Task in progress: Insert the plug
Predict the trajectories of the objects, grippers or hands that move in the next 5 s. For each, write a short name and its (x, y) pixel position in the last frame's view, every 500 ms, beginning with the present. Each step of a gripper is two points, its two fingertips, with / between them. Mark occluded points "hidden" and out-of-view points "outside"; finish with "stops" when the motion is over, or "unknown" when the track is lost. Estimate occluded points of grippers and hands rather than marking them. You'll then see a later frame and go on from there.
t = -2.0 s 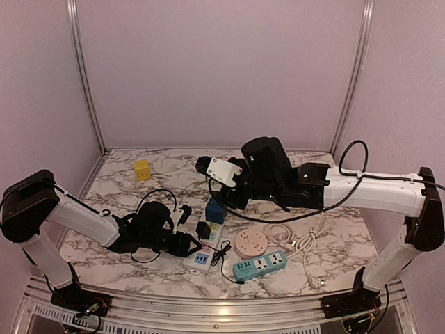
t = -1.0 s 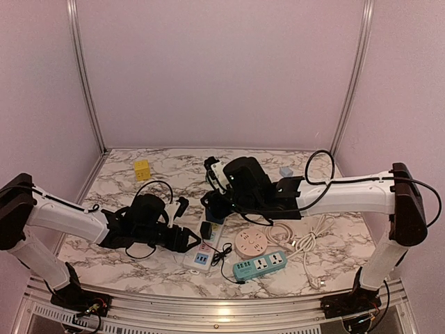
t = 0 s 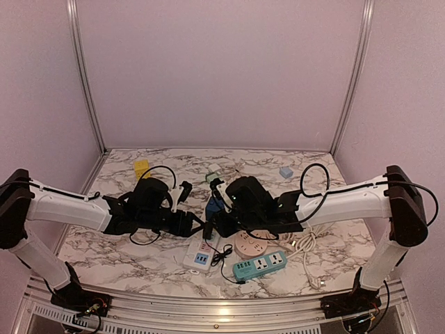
robot's left gripper: (192, 223)/(204, 226) (194, 225)/(205, 228) (197, 225)/(206, 227) (197, 226)/(205, 228) (197, 226)/(205, 228) (197, 226)/(205, 227) (193, 223)/(205, 225) (191, 208)/(212, 213) (198, 212)/(221, 221) (201, 220)/(225, 231) (197, 220)/(222, 232)
robot's right gripper: (209, 221)/(219, 217) (208, 224)/(217, 220) (207, 224)/(216, 220) (206, 225)/(215, 221) (206, 225)/(215, 221) (207, 225)/(217, 219) (204, 218)/(218, 209) (218, 202)/(245, 187) (240, 195)/(269, 183) (248, 195)/(277, 184) (249, 195)/(279, 184)

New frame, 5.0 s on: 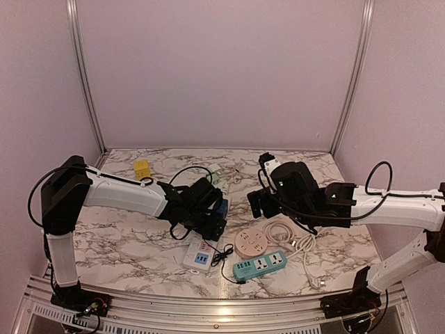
white power strip: (208, 234) (205, 233) (193, 230) (186, 229) stops
dark blue cube socket: (218, 209) (215, 209) (202, 207) (196, 207) stops
black plug adapter with cable: (207, 230) (204, 229) (191, 226) (183, 225) stops
small green plug adapter: (212, 178) (211, 178) (207, 177) (204, 177) (204, 177) (204, 177) hidden hidden hidden (216, 168) (216, 168)
robot's left gripper: (197, 220)/(222, 232) (198, 220)/(220, 231) (185, 216)/(206, 225) (178, 217)/(195, 224) (181, 210)/(203, 220) (170, 186)/(197, 194) (160, 196)/(187, 204) (158, 197)/(185, 205) (158, 199)/(185, 207) stops
robot's right gripper: (249, 195)/(279, 184) (250, 195)/(280, 183) (250, 195)/(280, 183) (250, 194)/(280, 183) (250, 190)/(279, 179) (210, 161)/(233, 151) (198, 172)/(216, 158) (196, 177)/(212, 162) (204, 173)/(222, 160) (222, 163)/(241, 155) (232, 175)/(249, 170)

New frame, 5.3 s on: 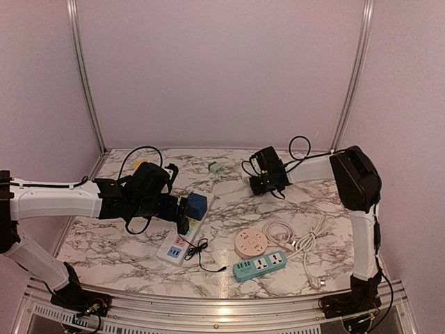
white charger with thin pink cable: (248, 180) (259, 186) stops
robot's left gripper: (162, 201)/(189, 208) (166, 202)/(192, 209) (162, 200)/(189, 207) (158, 201)/(185, 209) (158, 201)/(185, 209) (155, 199)/(183, 205) (155, 197)/(182, 204) (154, 196)/(182, 203) (153, 196)/(181, 202) (148, 195)/(176, 201) (143, 189)/(171, 195)
robot's right gripper: (253, 188)/(263, 185) (248, 168)/(268, 162) (215, 171)/(231, 161) (210, 170)/(225, 159) (212, 172)/(225, 163) (217, 169)/(225, 164) (224, 170)/(232, 166) (226, 168)/(242, 163) (210, 166)/(229, 164) (218, 164)/(234, 163) (216, 164)/(233, 165)

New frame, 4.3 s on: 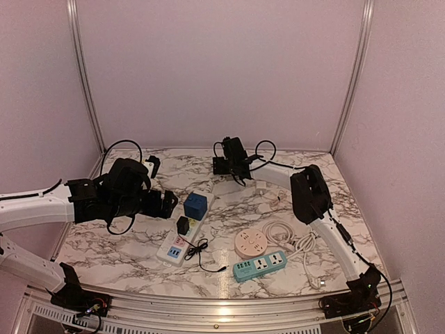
robot's left gripper: (149, 195)/(177, 201) (145, 192)/(173, 198) (141, 188)/(169, 193) (140, 186)/(168, 192) (140, 185)/(168, 191) (144, 183)/(172, 188) (143, 179)/(172, 183) (141, 174)/(169, 178) (153, 156)/(181, 158) (199, 151)/(218, 151) (213, 152)/(227, 144)
robot's right gripper: (217, 165)/(235, 165) (216, 164)/(232, 164) (217, 166)/(233, 167) (220, 165)/(231, 166) (234, 168)/(246, 169) (219, 150)/(240, 152) (221, 162)/(240, 165) (231, 162)/(247, 166) (239, 168)/(260, 171) (257, 160)/(281, 160) (242, 154)/(261, 158)

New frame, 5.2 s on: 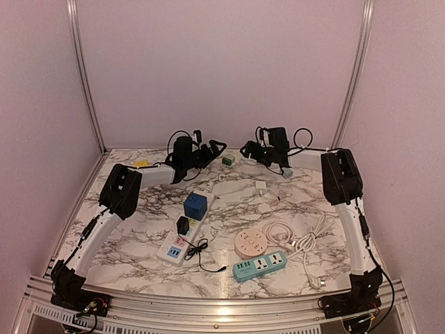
small green plug adapter: (228, 160) (228, 160) (227, 160) (224, 161) (220, 162) (220, 164) (219, 168) (234, 174) (249, 180) stops
robot's left gripper: (213, 156)/(224, 146) (210, 155)/(216, 142) (215, 158)/(216, 143) (213, 161)/(218, 146) (204, 161)/(212, 145) (206, 158)/(214, 144) (212, 165)/(219, 152) (228, 174)/(236, 162) (238, 180)/(247, 166) (198, 145)/(215, 133) (169, 209)/(193, 208)
robot's right gripper: (242, 151)/(257, 157) (235, 144)/(245, 152) (229, 150)/(238, 156) (219, 155)/(228, 160) (218, 156)/(227, 160) (216, 157)/(225, 161) (217, 161)/(225, 166) (230, 170)/(242, 176) (245, 156)/(262, 160) (242, 163)/(262, 163) (244, 177)/(264, 174)

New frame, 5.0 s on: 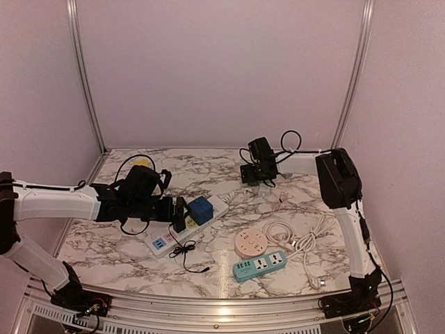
white power strip: (187, 226) (187, 226) (187, 226) (189, 224) (205, 208) (219, 182) (221, 163) (217, 160) (214, 158) stops
dark blue cube socket: (200, 210) (200, 210) (200, 210) (201, 207) (217, 193) (230, 170) (232, 152) (229, 150) (226, 148) stops
black plug adapter with cable: (179, 223) (179, 223) (179, 223) (180, 221) (197, 205) (212, 179) (215, 159) (211, 155) (206, 151) stops
small green plug adapter: (252, 182) hidden (263, 185) stops
white charger with thin pink cable: (264, 189) (271, 193) (274, 192) stops
robot's left gripper: (166, 210)/(190, 210) (142, 215)/(166, 220) (142, 232)/(166, 242) (145, 240)/(169, 251) (164, 226)/(184, 236) (182, 194)/(199, 205) (185, 170)/(201, 179) (179, 166)/(197, 176) (167, 163)/(183, 169) (163, 152)/(181, 151) (159, 158)/(178, 155)
robot's right gripper: (244, 177)/(264, 174) (256, 186)/(278, 183) (263, 160)/(288, 158) (264, 148)/(288, 145) (265, 150)/(290, 147) (254, 165)/(277, 161) (247, 155)/(268, 153) (249, 144)/(269, 143) (254, 140)/(274, 141) (259, 145)/(280, 146) (268, 153)/(288, 154)

